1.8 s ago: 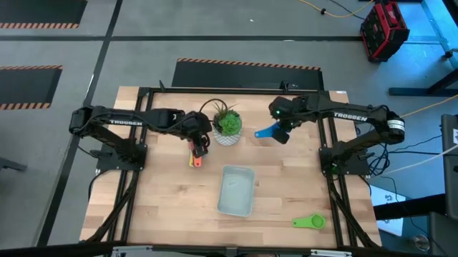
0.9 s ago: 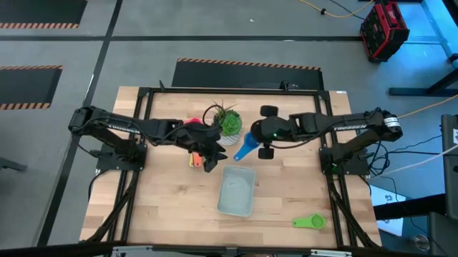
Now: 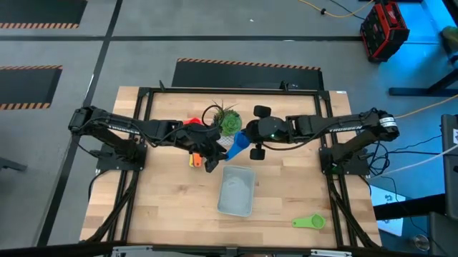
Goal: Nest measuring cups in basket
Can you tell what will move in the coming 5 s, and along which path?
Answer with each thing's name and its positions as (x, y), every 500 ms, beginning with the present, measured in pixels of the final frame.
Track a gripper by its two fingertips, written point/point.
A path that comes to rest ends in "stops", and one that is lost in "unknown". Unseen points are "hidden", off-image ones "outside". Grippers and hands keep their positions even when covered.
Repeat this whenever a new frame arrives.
blue measuring cup: (238, 144) (238, 143) (237, 142) (237, 141) (224, 136) (211, 131) (195, 134) (192, 146) (196, 150) (193, 145) (194, 144)
robot's left gripper: (227, 151)/(229, 157) (227, 154)/(228, 157) (227, 155)/(228, 155) (228, 155)/(228, 155) (227, 154)/(227, 154) (208, 144)/(208, 144) (183, 149)/(183, 149) (187, 163)/(187, 163) (194, 167)/(194, 167) (192, 160)/(192, 160) (195, 158)/(195, 158)
robot's right gripper: (242, 132)/(242, 131) (239, 131)/(239, 130) (239, 131)/(239, 129) (238, 133)/(239, 127) (247, 129)/(249, 119) (277, 121)/(280, 110) (286, 124)/(288, 113) (273, 136)/(275, 127) stops

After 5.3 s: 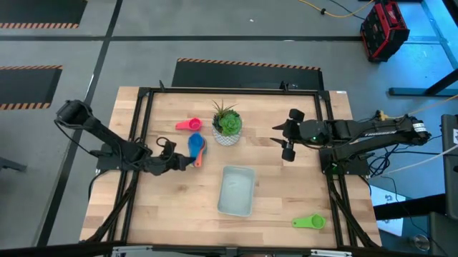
robot's left gripper: (196, 159)/(196, 159) (196, 161)/(196, 161) (196, 159)/(198, 160) (195, 164)/(198, 166) (195, 168)/(197, 170) (200, 155)/(199, 157) (205, 128)/(207, 132) (204, 108)/(206, 112) (201, 106)/(203, 112) (197, 117)/(198, 122) (194, 115)/(195, 120)
robot's right gripper: (270, 138)/(272, 129) (270, 138)/(272, 129) (270, 138)/(272, 129) (270, 138)/(273, 129) (271, 138)/(273, 129) (273, 145)/(274, 136) (275, 152)/(274, 143) (276, 158)/(275, 150) stops

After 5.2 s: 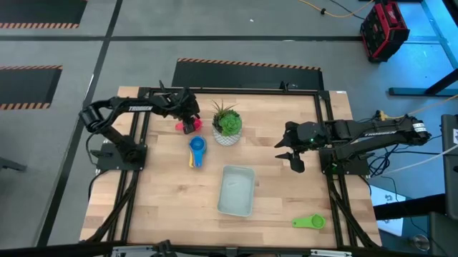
pink measuring cup: (190, 125) (190, 125) (189, 124) (186, 125) (189, 144) (191, 152) (193, 148) (196, 149) stops
robot's left gripper: (193, 116)/(195, 121) (193, 119)/(194, 121) (193, 119)/(194, 119) (186, 118)/(187, 118) (191, 141)/(191, 141) (190, 151)/(191, 151) (191, 144)/(191, 144) stops

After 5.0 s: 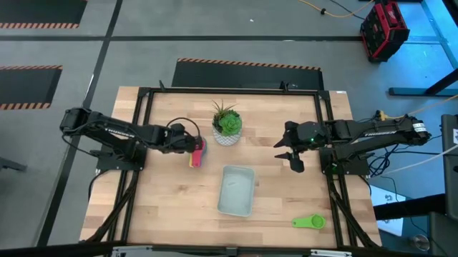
green measuring cup: (310, 222) (310, 222) (310, 222) (310, 222) (310, 222) (310, 222) (310, 222) (310, 222) (307, 220) (304, 218) (301, 216)
robot's left gripper: (190, 146)/(194, 146) (197, 144)/(201, 146) (204, 146)/(207, 149) stops
robot's right gripper: (275, 156)/(274, 148) (276, 164)/(276, 156) (300, 199)/(299, 191) (317, 213)/(314, 205) (320, 222)/(319, 214) (321, 217)/(320, 208) (320, 217)/(319, 208) (320, 218)/(320, 210) (321, 214)/(321, 214) (320, 213)/(320, 213) (306, 204)/(306, 203)

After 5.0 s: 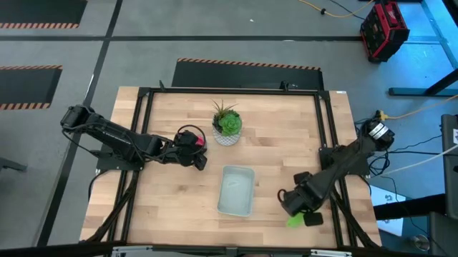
green measuring cup: (301, 216) (277, 189) (256, 158) (251, 154) (245, 150) (240, 146) (237, 145) (234, 145) stops
robot's left gripper: (204, 147)/(207, 150) (204, 147)/(207, 150) (208, 149)/(211, 151) (219, 153)/(220, 156) (223, 149)/(224, 153) (222, 147)/(224, 150) (223, 148)/(225, 151) (225, 151)/(227, 154) stops
robot's right gripper: (306, 204)/(306, 203) (278, 173)/(278, 172) (258, 142)/(258, 142) (255, 137)/(255, 137) (249, 134)/(249, 134) (242, 131)/(242, 131) (236, 133)/(236, 132) (235, 132)/(235, 132) (235, 132)/(235, 132) (235, 135)/(235, 134) (235, 136)/(235, 135)

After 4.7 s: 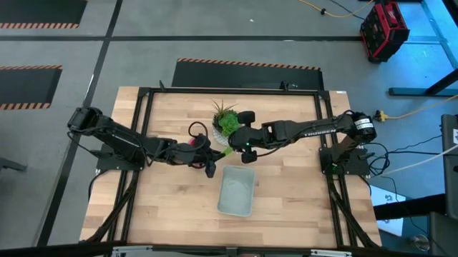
green measuring cup: (233, 146) (233, 146) (233, 144) (233, 143) (234, 144) (231, 143) (222, 142) (213, 141) (206, 142) (202, 145) (198, 148)
robot's left gripper: (225, 153)/(226, 154) (225, 153)/(225, 153) (225, 153)/(225, 153) (224, 151)/(225, 151) (224, 151)/(224, 151) (224, 150)/(224, 150) (224, 150)/(224, 150) (212, 148)/(212, 148) (196, 152)/(196, 152) (196, 156)/(196, 156) (194, 157)/(194, 157)
robot's right gripper: (235, 137)/(235, 136) (235, 136)/(235, 135) (235, 136)/(235, 135) (236, 136)/(236, 135) (238, 136)/(238, 135) (238, 134)/(238, 132) (241, 136)/(242, 129) (266, 133)/(267, 125) (275, 138)/(276, 131) stops

